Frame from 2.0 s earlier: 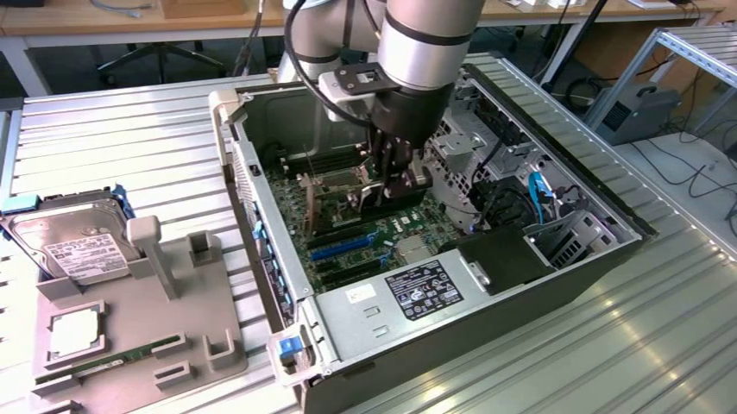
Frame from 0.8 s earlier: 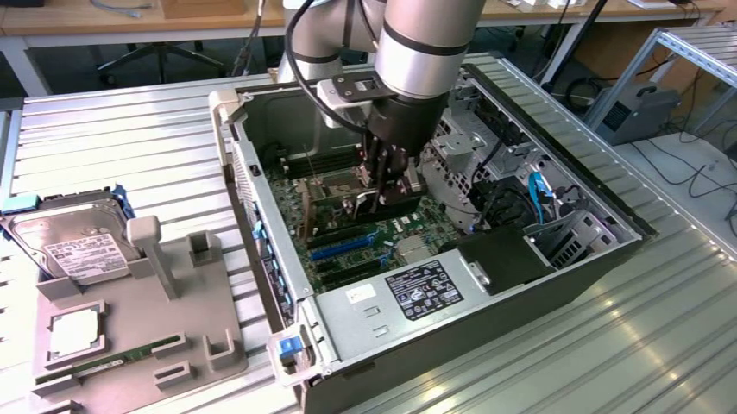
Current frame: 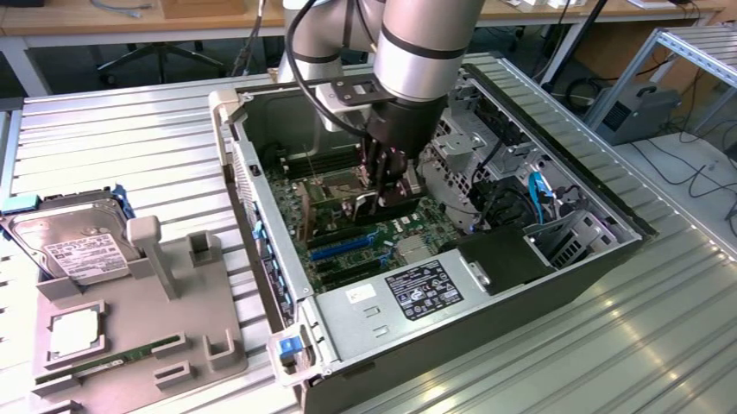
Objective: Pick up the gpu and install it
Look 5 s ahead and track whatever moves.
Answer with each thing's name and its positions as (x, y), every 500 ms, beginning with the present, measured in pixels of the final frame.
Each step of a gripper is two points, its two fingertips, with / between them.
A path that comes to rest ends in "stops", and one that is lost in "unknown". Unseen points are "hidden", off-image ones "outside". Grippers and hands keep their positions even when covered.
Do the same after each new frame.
graphics card: (363, 212) (363, 212) (362, 212) (360, 215) (357, 220) (355, 222) (354, 224) (353, 226) (351, 228) stops
gripper: (373, 198)/(378, 208) (373, 198)/(378, 208) (373, 198)/(378, 208) (371, 199)/(376, 209) (368, 203)/(373, 213) (366, 207)/(371, 217) (367, 210)/(372, 220) (364, 211)/(369, 221) (363, 212)/(367, 222) (361, 213)/(365, 223) (357, 214)/(362, 224)

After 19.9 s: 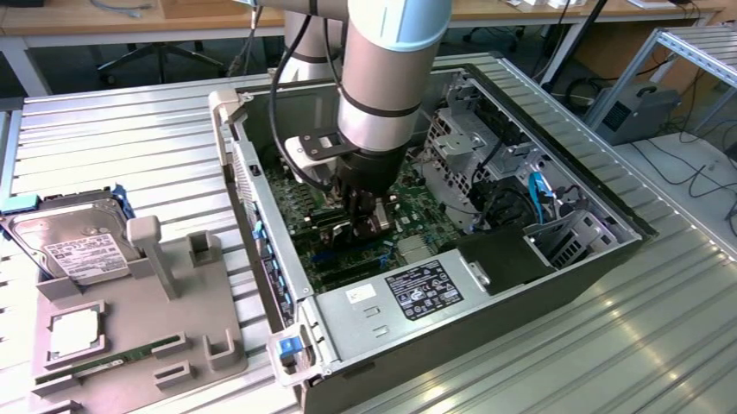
gripper: (351, 227)/(356, 237) (349, 224)/(358, 241) (348, 218)/(360, 243) (348, 217)/(360, 242) (348, 213)/(360, 238) (347, 211)/(359, 236) (347, 212)/(359, 236) (350, 219)/(355, 230) stops

